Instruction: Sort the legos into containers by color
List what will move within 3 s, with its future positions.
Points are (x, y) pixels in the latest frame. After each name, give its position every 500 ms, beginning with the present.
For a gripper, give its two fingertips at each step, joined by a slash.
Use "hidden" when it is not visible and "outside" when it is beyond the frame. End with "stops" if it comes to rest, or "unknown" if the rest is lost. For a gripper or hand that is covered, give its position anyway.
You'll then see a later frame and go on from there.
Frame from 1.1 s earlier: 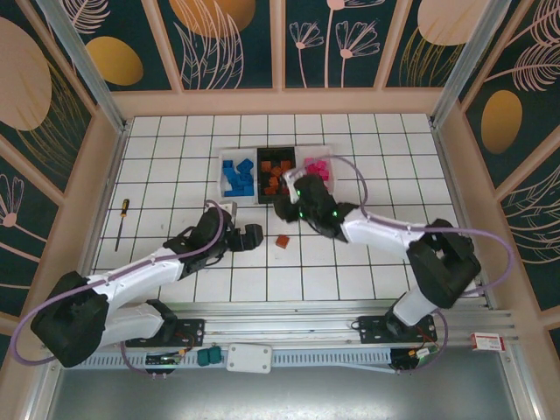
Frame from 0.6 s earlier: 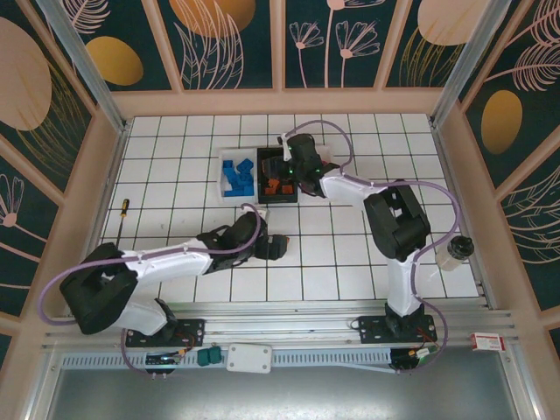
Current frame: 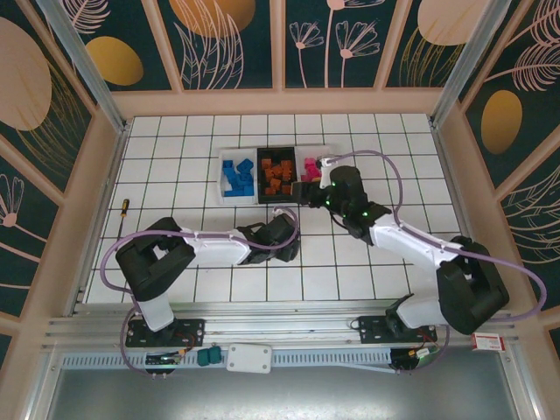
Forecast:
robot's left gripper: (277, 240)/(292, 245) (275, 213)/(282, 215) (270, 168)/(290, 170) (224, 151)/(257, 148) (157, 174)/(191, 164) (149, 193)/(180, 185) (142, 197)/(173, 189)
robot's right gripper: (295, 184)/(313, 181) (306, 192)/(325, 189) (313, 193)/(335, 192) (319, 197)/(348, 196) (340, 193)/(370, 194) (354, 188)/(384, 191) (384, 184)/(414, 192)

